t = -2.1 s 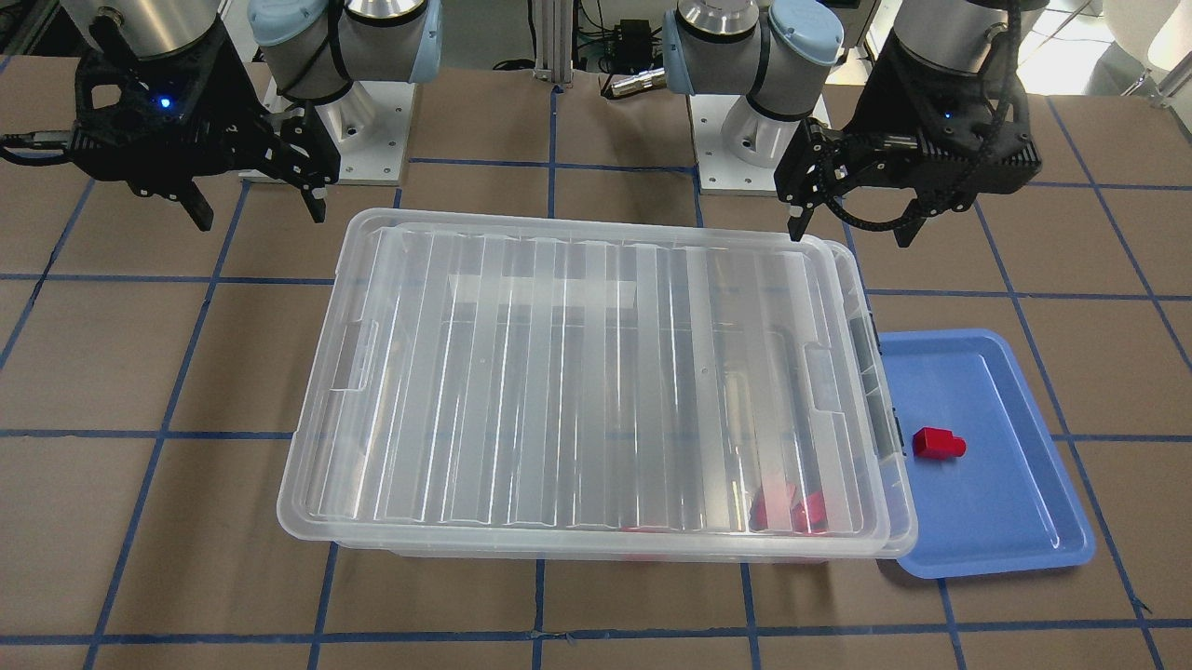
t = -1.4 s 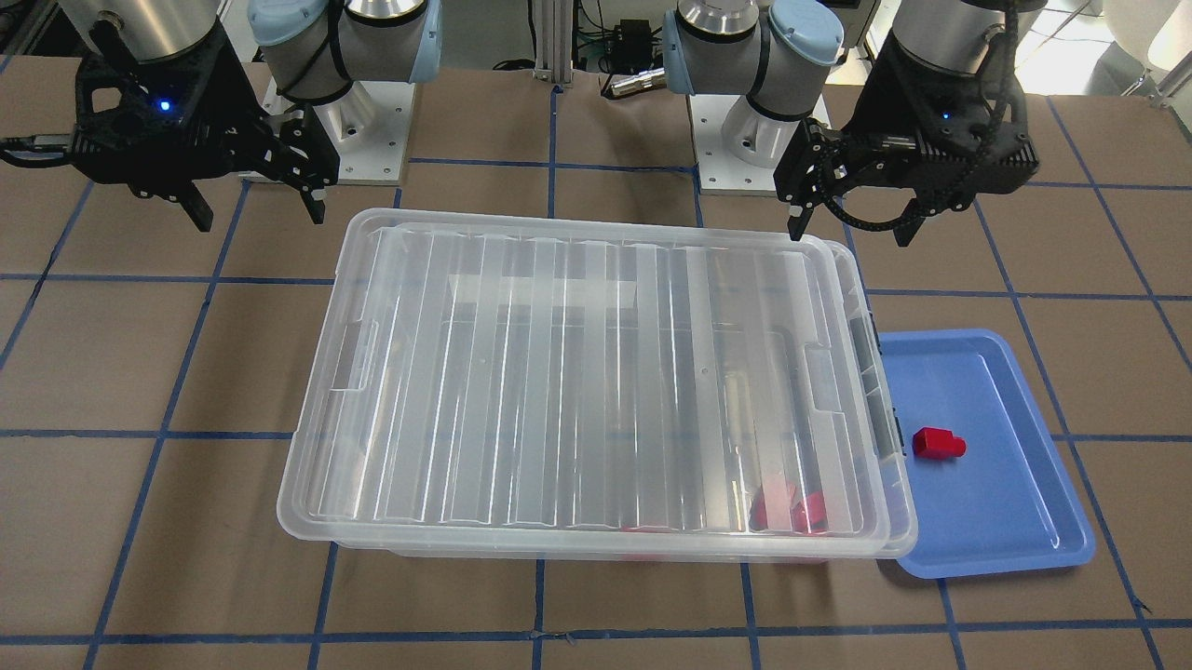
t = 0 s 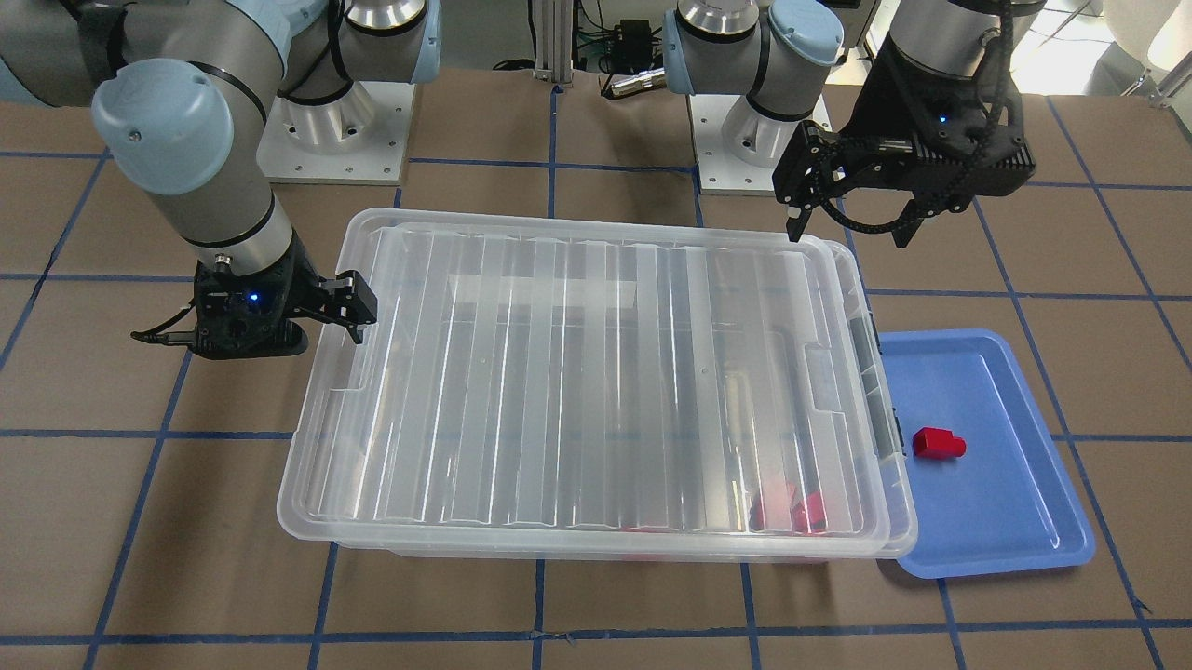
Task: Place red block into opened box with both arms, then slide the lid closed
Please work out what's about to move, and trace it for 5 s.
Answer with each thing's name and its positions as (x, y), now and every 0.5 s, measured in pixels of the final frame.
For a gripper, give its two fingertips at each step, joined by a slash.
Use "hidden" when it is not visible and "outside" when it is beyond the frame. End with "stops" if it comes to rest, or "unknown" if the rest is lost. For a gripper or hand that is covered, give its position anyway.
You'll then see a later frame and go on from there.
clear plastic lid: (596, 380) (538, 379) (482, 378) (450, 376) (419, 375) (397, 374) stops
robot's left gripper: (891, 241)/(795, 236) (892, 241)/(796, 235) (892, 240)/(796, 234) (892, 240)/(796, 234) (893, 238)/(797, 233) (894, 238)/(797, 232) (923, 255)/(827, 252) (1031, 330)/(950, 340) (1041, 392)/(979, 417) (1030, 413)/(986, 445) (1001, 423)/(965, 462)
robot's right gripper: (351, 339)/(270, 344) (297, 344)/(212, 342) (218, 345)/(132, 337) (181, 342)/(94, 334) (159, 339)/(72, 329) (142, 339)/(53, 327) (212, 305)/(113, 303) (320, 257)/(222, 249) (332, 254)/(234, 246) stops

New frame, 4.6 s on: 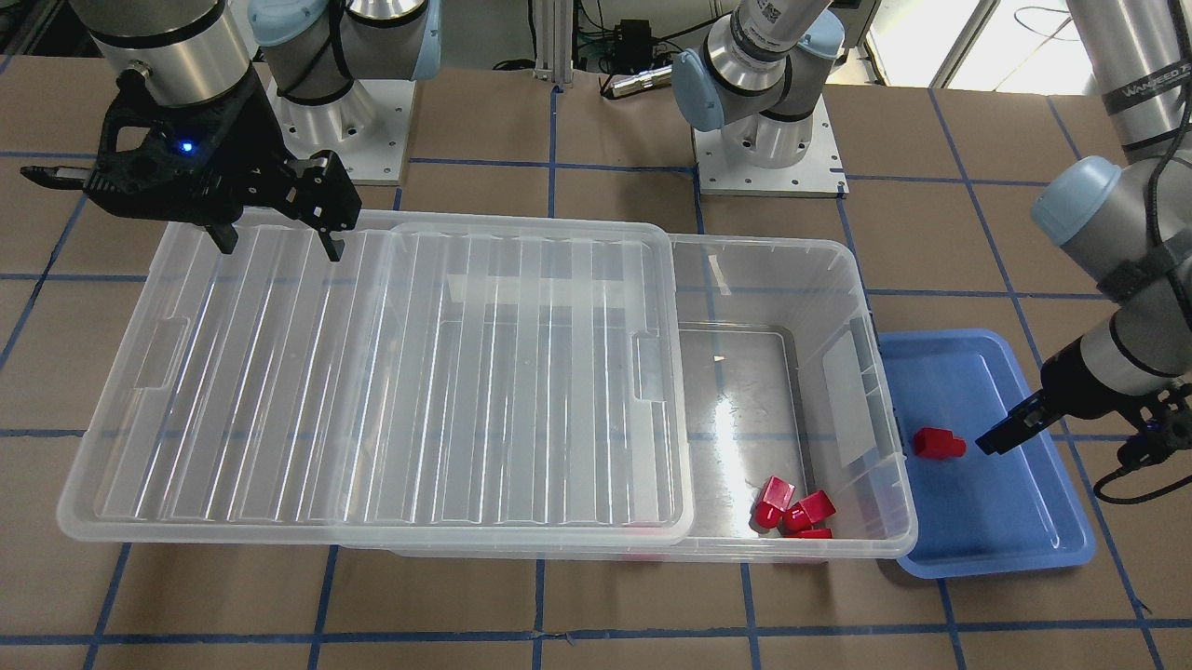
red block: (939, 443) (939, 443) (939, 443) (939, 443) (945, 442) (951, 442) (957, 441) (992, 400) (915, 388) (815, 382) (771, 386)
robot's left gripper: (1025, 414)/(983, 446) (999, 424)/(964, 463) (993, 427)/(955, 464) (983, 428)/(948, 463) (956, 421)/(919, 458) (948, 426)/(918, 454) (962, 434)/(947, 448) (1011, 396)/(992, 411) (870, 362)/(842, 370) (792, 359)/(766, 364) (773, 381)/(748, 383)

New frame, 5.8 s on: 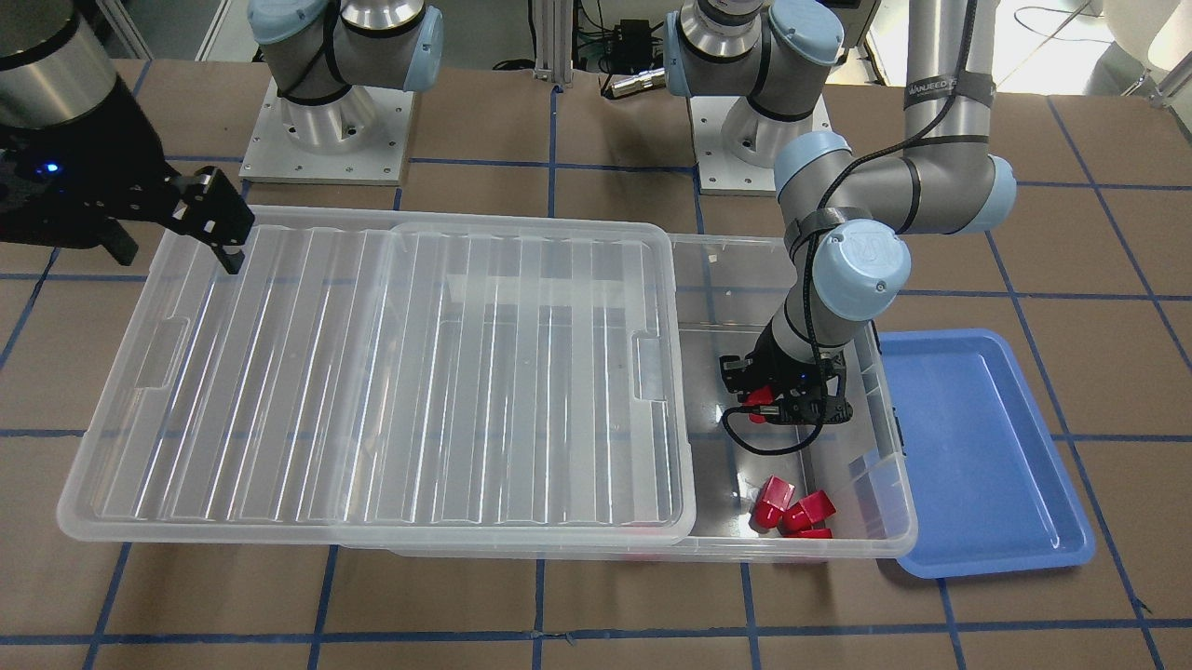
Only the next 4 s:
clear plastic lid: (397, 374) (397, 374) (402, 375) (419, 376) (435, 378) (509, 378) (570, 379) (595, 380) (598, 380)
robot's left gripper: (765, 395)/(740, 396) (805, 395)/(740, 396) (847, 332)/(762, 330) (856, 276)/(763, 272) (877, 248)/(785, 247) (884, 246)/(792, 245) stops
robot's right gripper: (235, 265)/(136, 256) (64, 287)/outside (33, 317)/outside (81, 334)/outside (146, 354)/(58, 354) (225, 362)/(136, 368) (293, 365)/(204, 374) (302, 361)/(210, 371) (305, 283)/(198, 293)

